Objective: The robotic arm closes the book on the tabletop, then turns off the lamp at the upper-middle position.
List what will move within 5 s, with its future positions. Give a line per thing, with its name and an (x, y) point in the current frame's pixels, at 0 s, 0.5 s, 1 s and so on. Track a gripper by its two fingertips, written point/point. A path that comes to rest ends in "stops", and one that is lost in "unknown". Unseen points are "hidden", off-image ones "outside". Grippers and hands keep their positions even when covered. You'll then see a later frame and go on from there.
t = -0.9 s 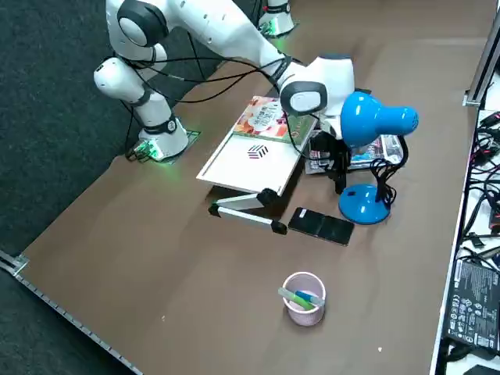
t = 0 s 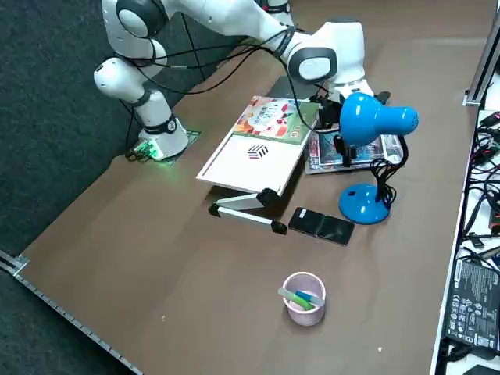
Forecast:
gripper: (348, 166)/(351, 162) (346, 148)/(359, 134) (344, 120)/(355, 108) (327, 83)/(340, 73) (308, 67)/(322, 55) (284, 58)/(299, 45) (259, 60)/(276, 43) (238, 56)/(259, 38) (247, 58)/(268, 39) (263, 56)/(282, 38) (265, 54)/(283, 36)

